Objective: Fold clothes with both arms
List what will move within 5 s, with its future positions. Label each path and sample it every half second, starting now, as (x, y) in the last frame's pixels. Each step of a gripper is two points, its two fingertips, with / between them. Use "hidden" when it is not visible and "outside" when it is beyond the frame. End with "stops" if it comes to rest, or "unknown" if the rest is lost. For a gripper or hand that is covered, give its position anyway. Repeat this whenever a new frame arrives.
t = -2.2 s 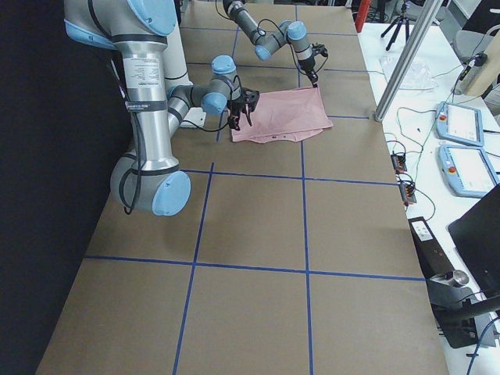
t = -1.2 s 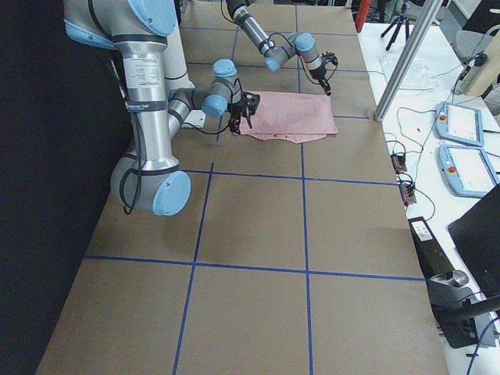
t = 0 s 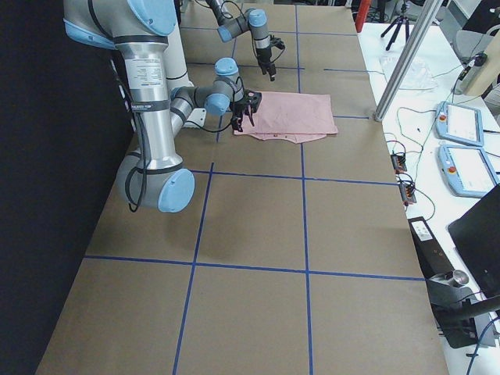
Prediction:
robot's left gripper: (264, 76)/(272, 82) (240, 86)/(248, 94) (236, 89)/(244, 96) (236, 90)/(243, 97) (238, 94)/(239, 95) (238, 94)/(238, 94) (238, 90)/(238, 91) stops
robot's right gripper: (247, 116)/(241, 131) (248, 116)/(241, 131) (248, 116)/(241, 131) (248, 116)/(242, 131) (248, 116)/(242, 131) (249, 115)/(242, 130) (251, 114)/(244, 128) (250, 116)/(241, 127) (247, 122)/(239, 132) (247, 123)/(238, 134) (244, 127)/(239, 133)

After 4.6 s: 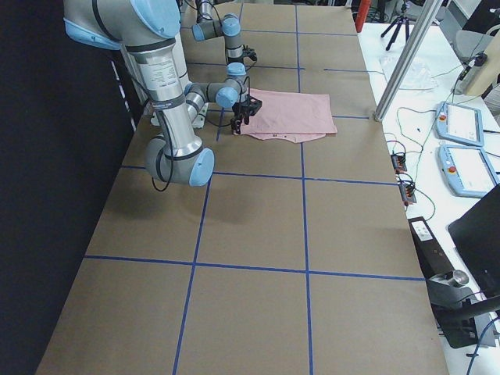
pink shirt: (285, 116) (285, 116) (285, 116) (283, 116) (273, 114) (270, 114) (274, 114) (280, 115) (290, 117) (295, 118) (295, 118)
robot's left gripper: (239, 90)/(239, 90) (239, 90)/(240, 90) (240, 89)/(240, 90) (240, 86)/(240, 86) (227, 84)/(227, 84) (221, 79)/(221, 79) (240, 78)/(240, 78) (259, 78)/(259, 78) (293, 81)/(294, 81) (311, 78)/(317, 81) (312, 68)/(320, 72)
robot's right gripper: (246, 124)/(238, 134) (244, 127)/(239, 132) (242, 127)/(242, 128) (242, 121)/(242, 121) (232, 114)/(231, 114) (225, 112)/(224, 113) (240, 113)/(240, 114) (267, 114)/(267, 114) (306, 118)/(305, 119) (327, 116)/(322, 125) (337, 118)/(331, 133)

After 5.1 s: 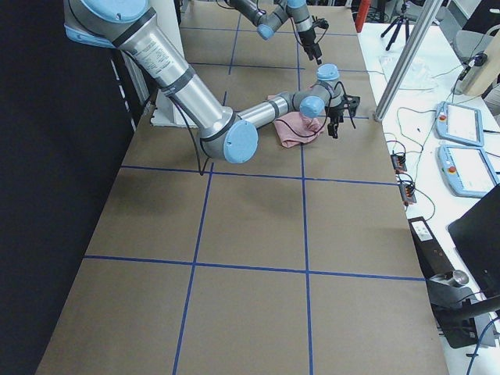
robot's left gripper: (311, 61)/(318, 65) (311, 30)/(313, 36) (310, 1)/(307, 10) outside outside outside/(280, 1) outside/(279, 2) stops
robot's right gripper: (340, 124)/(335, 138) (342, 157)/(344, 173) (326, 211)/(335, 234) (300, 238)/(308, 267) (296, 230)/(299, 259) (294, 227)/(295, 255) (291, 229)/(291, 257) (289, 230)/(289, 258) (286, 234)/(287, 262) (283, 239)/(284, 266) (283, 239)/(284, 266)

